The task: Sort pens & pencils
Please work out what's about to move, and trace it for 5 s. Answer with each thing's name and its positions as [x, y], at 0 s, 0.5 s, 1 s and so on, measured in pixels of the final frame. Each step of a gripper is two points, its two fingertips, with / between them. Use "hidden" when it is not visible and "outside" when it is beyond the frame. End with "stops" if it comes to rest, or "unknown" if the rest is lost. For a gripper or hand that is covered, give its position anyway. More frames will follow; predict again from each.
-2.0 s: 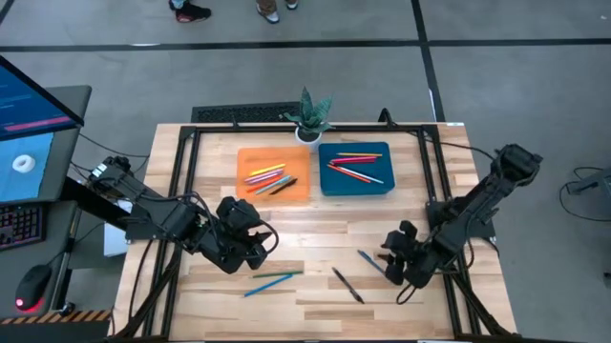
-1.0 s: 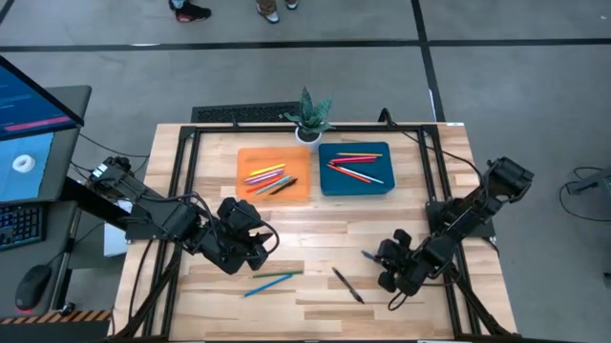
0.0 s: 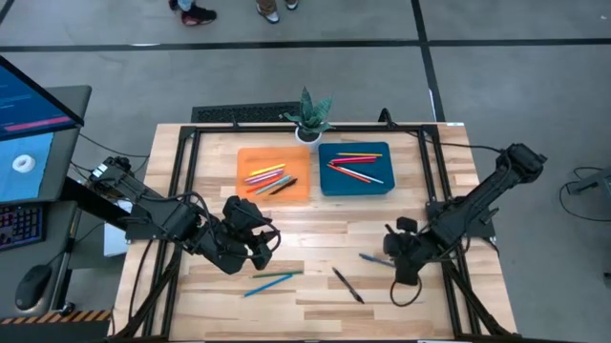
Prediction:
gray-blue pen: [379, 261] [368, 266] [357, 270] [347, 274] [348, 284] [348, 284] [348, 284] [348, 284] [349, 281] [351, 271] [350, 260]
robot's right gripper: [391, 260]/[392, 251] [384, 270]/[384, 257] [383, 263]/[383, 259] [374, 258]/[374, 258] [361, 257]/[362, 253] [351, 281]/[357, 269] [350, 296]/[358, 285] [356, 288]/[361, 281] [363, 284]/[364, 282] [363, 273]/[363, 272] [361, 261]/[363, 257]

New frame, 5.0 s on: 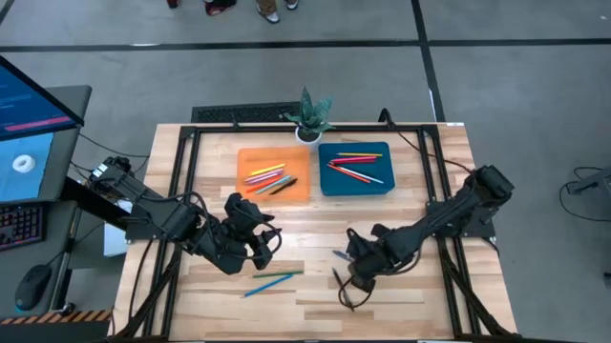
gray-blue pen: [350, 260] [350, 263] [348, 265] [348, 265] [348, 265] [348, 265] [349, 264] [347, 255] [332, 220] [316, 185] [273, 159]
robot's left gripper: [275, 218]/[281, 228] [276, 218]/[282, 229] [275, 218]/[281, 229] [275, 216]/[282, 227] [325, 246]/[325, 259] [341, 249]/[339, 260] [342, 255]/[339, 264] [341, 257]/[340, 258] [342, 238]/[342, 239] [319, 192]/[319, 194] [264, 163]/[263, 166]
robot's right gripper: [361, 261]/[363, 257] [357, 270]/[361, 259] [360, 265]/[361, 263] [357, 255]/[357, 254] [379, 255]/[381, 250] [389, 263]/[391, 259] [389, 264]/[391, 260] [390, 263]/[392, 259] [391, 261]/[393, 256] [390, 251]/[391, 246] [386, 244]/[388, 240]

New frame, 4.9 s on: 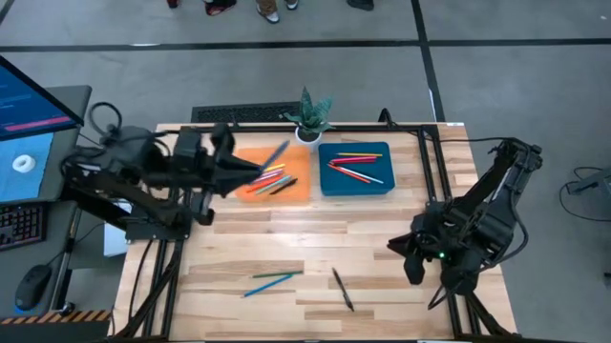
gray-blue pen: [272, 158] [278, 164] [277, 169] [272, 175] stops
black pen: [343, 290] [343, 290] [343, 290] [343, 290] [343, 290] [343, 290] [343, 290] [342, 289] [340, 286] [344, 263] [355, 231]
robot's left gripper: [267, 170]/[267, 172] [268, 150]/[269, 152] [270, 170]/[270, 172] [265, 177]/[265, 178] [267, 173]/[271, 182] [286, 184]/[290, 198] [286, 220]/[290, 237] [276, 234]/[280, 252] [276, 229]/[281, 248] [276, 221]/[282, 239] [294, 220]/[301, 241]
robot's right gripper: [387, 246]/[389, 242] [383, 238]/[385, 234] [383, 237]/[385, 232] [382, 236]/[385, 232] [382, 234]/[385, 230] [364, 258]/[369, 253] [345, 285]/[351, 277] [341, 294]/[348, 285] [349, 288]/[350, 287] [348, 267]/[349, 265] [357, 229]/[357, 227]

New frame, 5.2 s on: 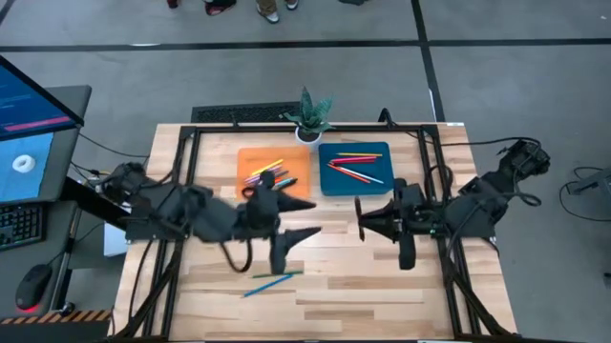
black pen: [360, 219] [354, 206] [352, 199] [352, 199] [349, 195] [313, 178] [268, 157] [263, 171] stops
robot's left gripper: [315, 207]/[320, 228] [342, 186]/[345, 206] [356, 186]/[358, 206] [359, 183]/[360, 196] [360, 191]/[360, 193] [308, 153]/[309, 156] [280, 148]/[281, 149] [269, 160]/[270, 161] [265, 163]/[267, 167] [277, 158]/[282, 168] [265, 221]/[268, 233]
robot's right gripper: [359, 222]/[359, 219] [354, 208]/[354, 204] [351, 201]/[352, 198] [351, 203]/[352, 199] [351, 204]/[352, 199] [385, 202]/[383, 184] [394, 203]/[393, 188] [390, 199]/[390, 185] [389, 199]/[389, 184] [390, 200]/[389, 186] [385, 206]/[385, 193]

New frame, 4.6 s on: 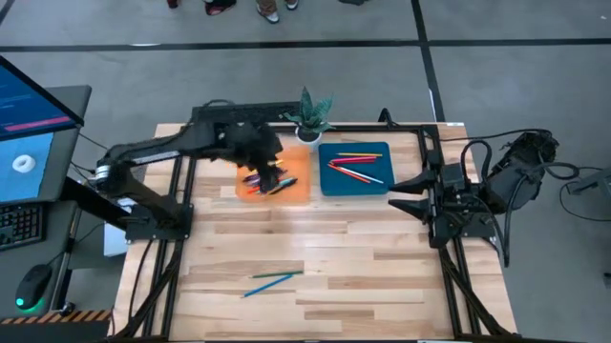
green pencil: [278, 274] [278, 274] [278, 274] [278, 274] [278, 271] [285, 266] [296, 219] [277, 184] [289, 178] [305, 164] [323, 145]
robot's left gripper: [278, 160]/[282, 170] [263, 232]/[265, 244] [258, 260]/[259, 271] [263, 266]/[263, 278] [260, 269]/[260, 274] [267, 268]/[267, 269] [282, 232]/[282, 232] [277, 199]/[277, 199] [283, 189]/[283, 189] [297, 183]/[297, 183] [299, 181]/[299, 181]
robot's right gripper: [389, 201]/[389, 187] [384, 207]/[385, 194] [382, 210]/[382, 198] [382, 210]/[382, 198] [382, 210]/[382, 198] [382, 209]/[382, 198] [377, 199]/[379, 188] [342, 189]/[343, 171] [298, 181]/[298, 162] [294, 182]/[293, 163] [294, 174]/[294, 171]

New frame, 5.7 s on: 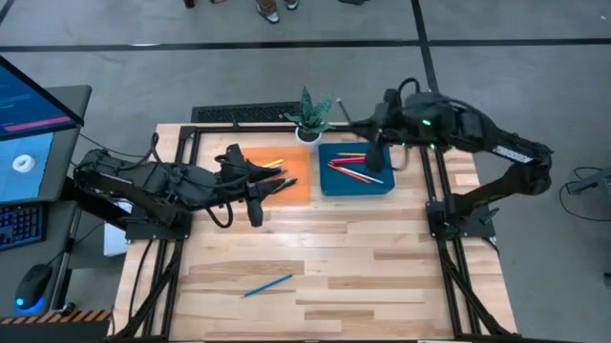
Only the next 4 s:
green pencil: [347, 118] [356, 146] [357, 152] [358, 158] stops
blue pencil: [267, 286] [267, 286] [267, 286] [267, 286] [267, 286] [267, 286] [270, 281] [276, 268] [283, 255]
robot's left gripper: [283, 171]/[287, 179] [276, 174]/[279, 181] [270, 179]/[274, 185] [269, 186]/[273, 192] [259, 225]/[262, 232] [259, 280]/[260, 287] [262, 282]/[264, 289] [260, 288]/[260, 288] [273, 263]/[273, 263]
robot's right gripper: [346, 129]/[346, 128] [361, 153]/[362, 152] [365, 171]/[365, 170] [366, 173]/[367, 169] [360, 148]/[364, 137] [387, 149]/[392, 140] [382, 166]/[385, 156] [379, 171]/[382, 162] [377, 169]/[379, 160]

